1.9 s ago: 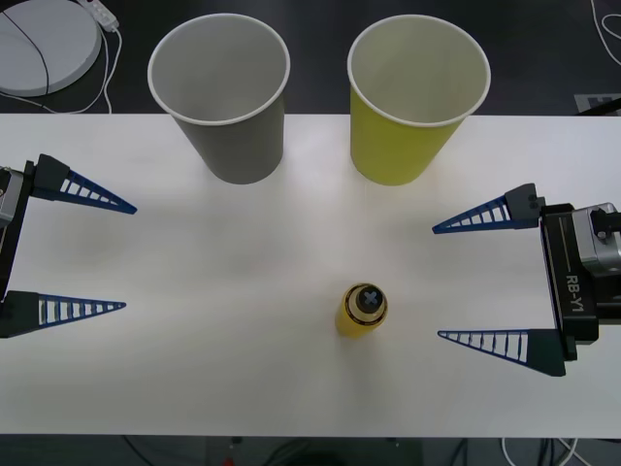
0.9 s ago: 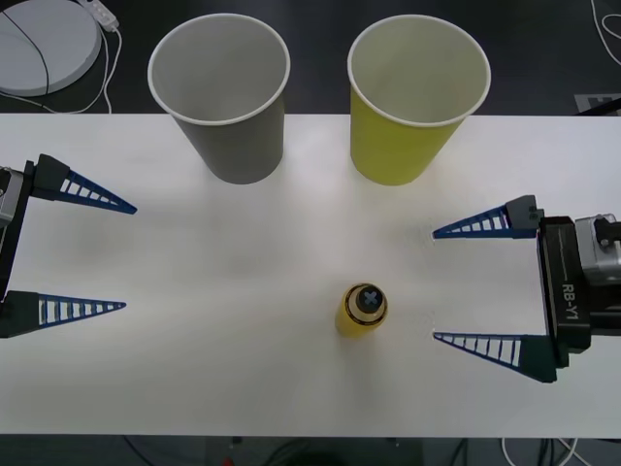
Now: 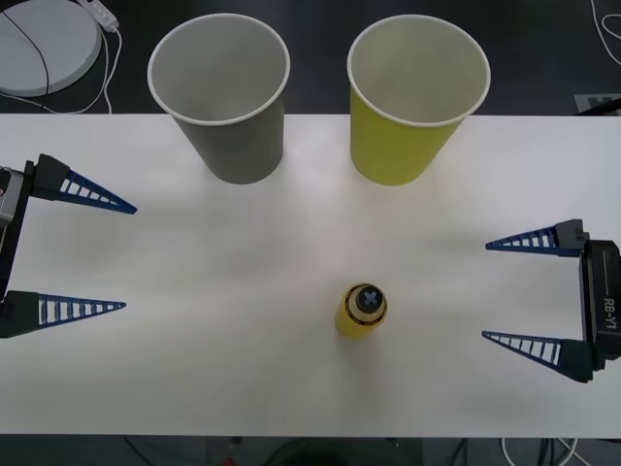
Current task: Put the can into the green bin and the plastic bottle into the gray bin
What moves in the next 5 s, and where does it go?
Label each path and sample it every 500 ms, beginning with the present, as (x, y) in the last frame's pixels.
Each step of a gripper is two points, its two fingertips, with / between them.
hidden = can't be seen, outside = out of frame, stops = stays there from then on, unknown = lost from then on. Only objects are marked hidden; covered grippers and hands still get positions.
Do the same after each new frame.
yellow plastic bottle with black cap: (362, 310) (362, 310) (362, 310) (362, 310) (362, 310) (362, 310) (362, 310) (362, 310) (363, 311) (366, 315) (375, 311)
robot's right gripper: (486, 332)/(489, 251) (489, 341)/(496, 265) (469, 358)/(478, 284) (442, 356)/(453, 283) (417, 351)/(429, 280) (383, 350)/(395, 279) (355, 349)/(368, 279) (339, 348)/(351, 279) (336, 342)/(347, 281) (341, 318)/(344, 303) (352, 315)/(355, 300)

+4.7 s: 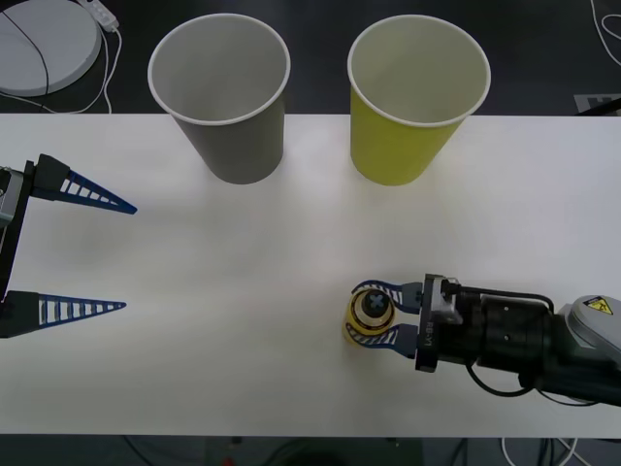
yellow plastic bottle with black cap: (368, 317) (382, 305) (403, 290) (429, 278) (440, 262) (440, 235) (445, 217) (444, 185) (443, 153) (434, 123) (398, 94)
robot's right gripper: (345, 318)/(348, 303) (358, 310)/(361, 294) (385, 285)/(388, 270) (405, 273)/(409, 257) (419, 257)/(424, 242) (413, 223)/(420, 209) (416, 203)/(424, 189) (403, 179)/(412, 166) (398, 145)/(407, 132) (400, 109)/(408, 95) (360, 82)/(367, 69)

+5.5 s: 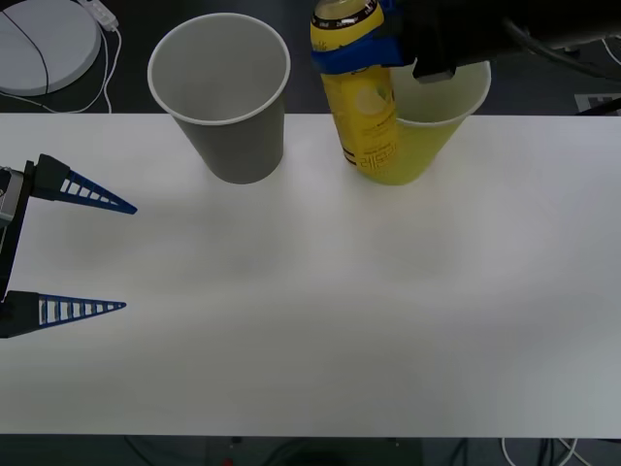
yellow plastic bottle with black cap: (355, 69) (310, 45) (269, 23) (249, 15) (229, 6) (216, 10) (206, 19) (213, 50) (241, 111) (234, 126) (242, 119)
robot's right gripper: (315, 54)/(324, 42) (262, 28)/(271, 17) outside outside outside outside outside outside outside outside (169, 10)/outside

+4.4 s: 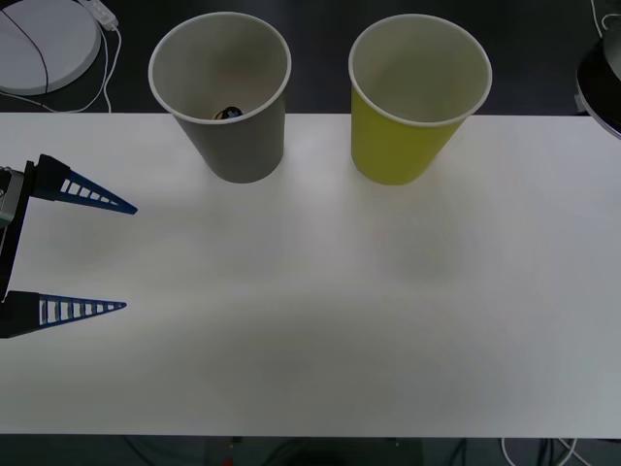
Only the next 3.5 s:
yellow plastic bottle with black cap: (232, 127) (240, 121) (249, 114) (252, 111) (243, 115) (235, 118) stops
robot's right gripper: outside (159, 3)/outside (219, 43)/outside (296, 94)/(305, 30) (357, 152)/(357, 77) (413, 211)/(407, 131) (449, 251)/(442, 170) (479, 286)/(472, 199)

